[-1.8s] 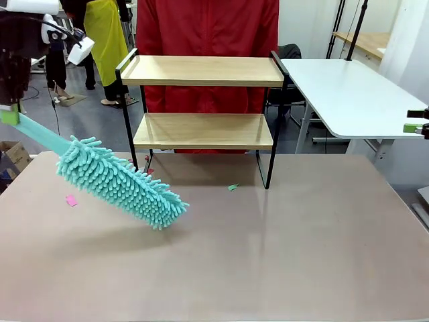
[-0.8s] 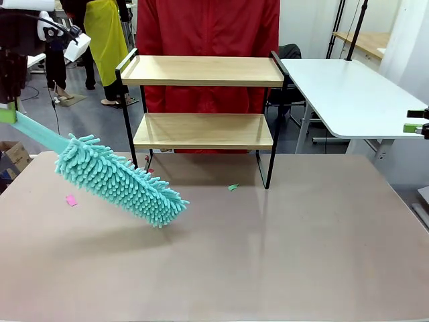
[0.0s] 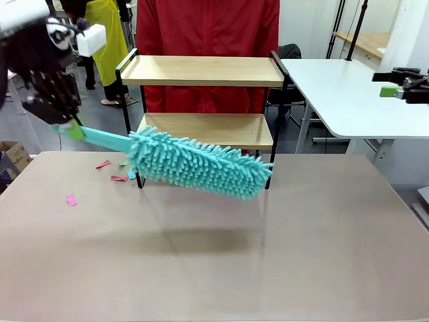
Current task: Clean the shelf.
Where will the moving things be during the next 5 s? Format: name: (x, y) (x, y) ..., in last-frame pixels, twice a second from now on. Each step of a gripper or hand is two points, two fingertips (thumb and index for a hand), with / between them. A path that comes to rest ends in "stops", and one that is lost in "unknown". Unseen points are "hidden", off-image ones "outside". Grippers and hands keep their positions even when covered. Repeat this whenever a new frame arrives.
turquoise microfiber duster: (174, 160) (216, 159) (218, 164) stops
robot's left gripper: (83, 139)/(86, 135) (122, 160)/(124, 156) (127, 168)/(129, 165) (126, 167)/(128, 164) (126, 167)/(128, 164) (126, 167)/(128, 164) (126, 167)/(128, 164) (126, 167)/(128, 164) (126, 167)/(128, 164) (124, 170)/(129, 161) (120, 167)/(129, 150)
robot's right gripper: (372, 78)/(380, 90) (343, 79)/(360, 87) (339, 83)/(356, 91) (324, 102)/(332, 117) (305, 124)/(314, 141) (291, 135)/(304, 152) (273, 155)/(285, 171) (270, 165)/(271, 167) stops

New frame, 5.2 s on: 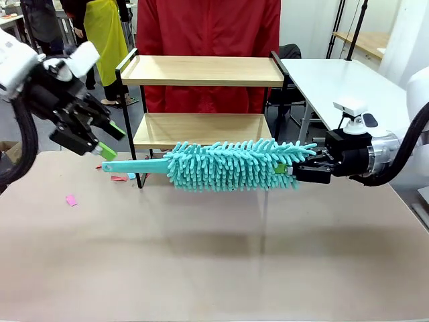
turquoise microfiber duster: (217, 166) (217, 166) (217, 166) (236, 89) (345, 5) (392, 21) (400, 55) (396, 83) (394, 94) (394, 92) (394, 89)
robot's left gripper: (109, 157)/(121, 133) (40, 147)/(59, 120) (18, 157)/(41, 129) stops
robot's right gripper: (269, 166)/(271, 169) (269, 165)/(271, 168) (269, 165)/(271, 169) (302, 97)/(305, 99) (391, 19)/(391, 20) outside outside outside/(425, 103) stops

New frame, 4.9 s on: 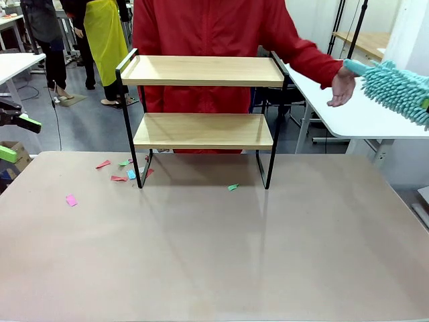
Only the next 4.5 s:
turquoise microfiber duster: (395, 89) (393, 90) (391, 91) (388, 92) (385, 90) (383, 95) (384, 97) (334, 114) (281, 133) hidden
human hand: (360, 74)/(340, 104) (366, 72)/(347, 97) (372, 70)/(353, 90) (371, 70)/(351, 90) (367, 68)/(348, 88) (364, 71)/(345, 91) (364, 72)/(345, 93) (321, 94)/(308, 106) (276, 117)/(269, 119) outside
robot's right gripper: (428, 104)/(425, 103) (428, 104)/(425, 103) outside/(422, 103) outside/(420, 102) outside outside outside outside stops

